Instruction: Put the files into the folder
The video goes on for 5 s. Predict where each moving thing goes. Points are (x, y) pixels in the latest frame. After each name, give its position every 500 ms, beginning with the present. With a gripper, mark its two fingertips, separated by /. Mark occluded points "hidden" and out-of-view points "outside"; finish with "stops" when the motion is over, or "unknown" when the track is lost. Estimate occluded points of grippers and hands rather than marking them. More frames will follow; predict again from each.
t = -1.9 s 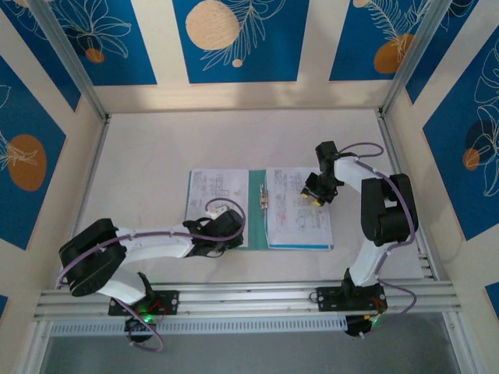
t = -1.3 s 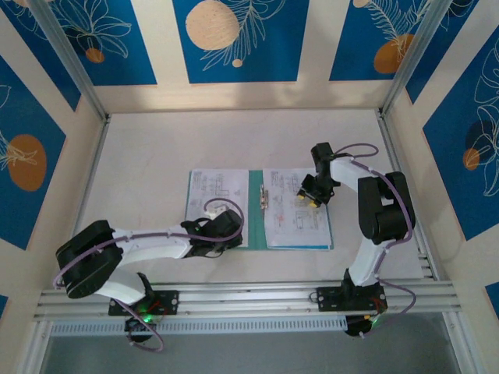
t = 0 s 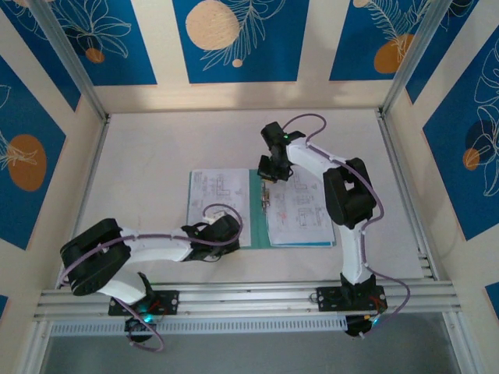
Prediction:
white printed paper sheets: (299, 204) (301, 203) (302, 204) (301, 205) (301, 205) (300, 206) (300, 208) (300, 208) (300, 208) (303, 203) (306, 195)
robot's left gripper: (233, 242)/(234, 241) (235, 241)/(236, 241) (235, 241)/(235, 241) (234, 240)/(234, 240) (233, 239)/(233, 239) (232, 240)/(232, 240) (232, 240)/(232, 240) (232, 240)/(232, 240) (231, 240)/(231, 240) (240, 240)/(240, 240) (260, 239)/(260, 239)
robot's right gripper: (265, 180)/(266, 180) (263, 178)/(264, 178) (263, 180)/(264, 180) (260, 187)/(261, 187) (265, 178)/(266, 178) (265, 180)/(266, 180) (263, 181)/(264, 181) (261, 183)/(262, 183) (261, 199)/(262, 199) (280, 203)/(286, 209) (284, 197)/(286, 206)

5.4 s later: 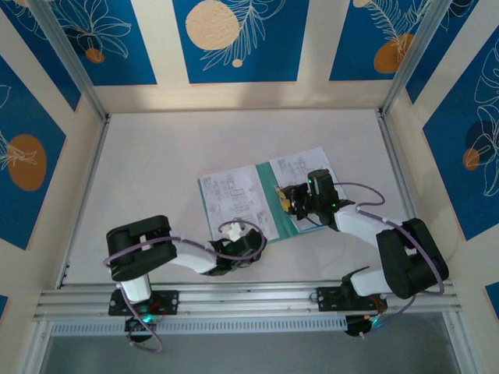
robot's right gripper: (281, 193)/(283, 201) (281, 193)/(282, 199) (281, 194)/(282, 198) (281, 194)/(282, 196) (281, 194)/(281, 195) (283, 196)/(283, 197) (285, 200)/(285, 201) (286, 204)/(286, 205) stops

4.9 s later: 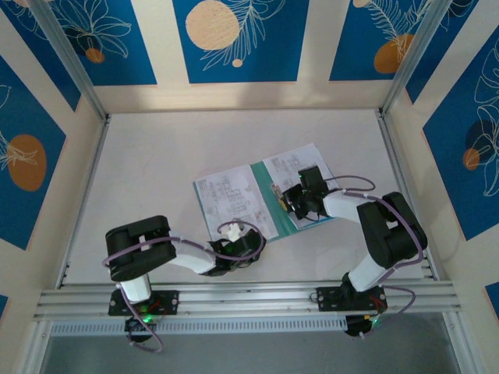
white printed paper sheets: (303, 186) (299, 184) (302, 185) (302, 185) (302, 185) (302, 185) (302, 185) (303, 186) (303, 193) (302, 203) (302, 203)
robot's left gripper: (262, 240)/(262, 240) (262, 240)/(262, 240) (262, 240)/(262, 240) (262, 240)/(262, 240) (262, 240)/(262, 240) (262, 239)/(262, 239) (262, 239)/(262, 239) (261, 239)/(261, 239) (254, 242)/(254, 242) (233, 245)/(239, 242) (187, 233)/(198, 225)
robot's right gripper: (283, 205)/(284, 206) (281, 204)/(282, 204) (283, 201)/(283, 201) (285, 203)/(285, 203) (285, 204)/(285, 205) (284, 205)/(285, 206) (284, 205)/(284, 206) (280, 199)/(289, 206) (283, 216)/(286, 218) (276, 228)/(277, 229) (269, 229)/(270, 230)

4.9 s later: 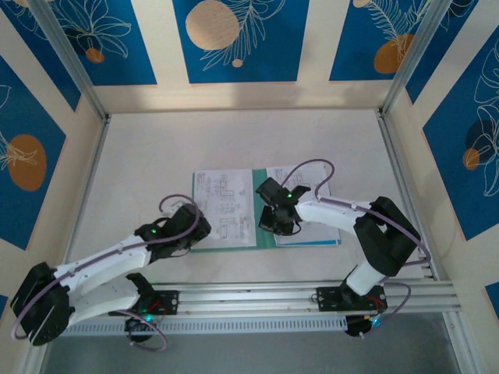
green folder with metal clip: (265, 208) (265, 208) (265, 208) (265, 208) (265, 208) (265, 208) (265, 208) (264, 207) (264, 206) (256, 206) (231, 203)
white printed paper sheets: (302, 203) (302, 203) (302, 203) (302, 203) (302, 203) (302, 203) (302, 203) (301, 204) (301, 204) (292, 206) (260, 208)
robot's left gripper: (195, 233)/(205, 226) (181, 239)/(196, 230) (186, 232)/(202, 226) (191, 241)/(207, 232) (189, 250)/(205, 241) (189, 250)/(205, 242) (190, 250)/(202, 243) (195, 245)/(205, 239) (203, 238)/(204, 238) (195, 231)/(195, 231) (172, 223)/(172, 223)
robot's right gripper: (269, 229)/(270, 229) (270, 231)/(270, 232) (270, 232)/(270, 232) (269, 232)/(270, 232) (269, 232)/(270, 232) (269, 232)/(270, 232) (269, 232)/(270, 232) (269, 232)/(270, 232) (269, 232)/(269, 232) (257, 216)/(268, 220) (296, 222)/(302, 227)

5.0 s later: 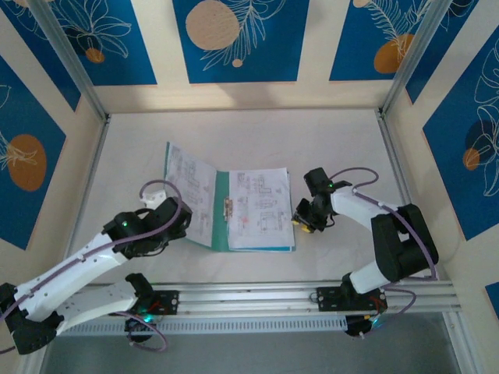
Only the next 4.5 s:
green folder with metal clip: (231, 203) (244, 205) (251, 207) (254, 210) stops
robot's left gripper: (172, 223)/(172, 223) (202, 218)/(212, 219) (252, 231)/(273, 234) (270, 245)/(296, 247) (184, 203)/(213, 194) (137, 202)/(168, 201) (139, 192)/(168, 190) (143, 183)/(171, 183) stops
robot's right gripper: (296, 223)/(302, 227) (297, 227)/(300, 229) (300, 227)/(304, 229) (320, 219)/(331, 227) (331, 189)/(358, 202) (329, 197)/(357, 203) (327, 184)/(355, 187) (323, 180)/(349, 181) (312, 178)/(338, 177) (318, 171)/(344, 171)

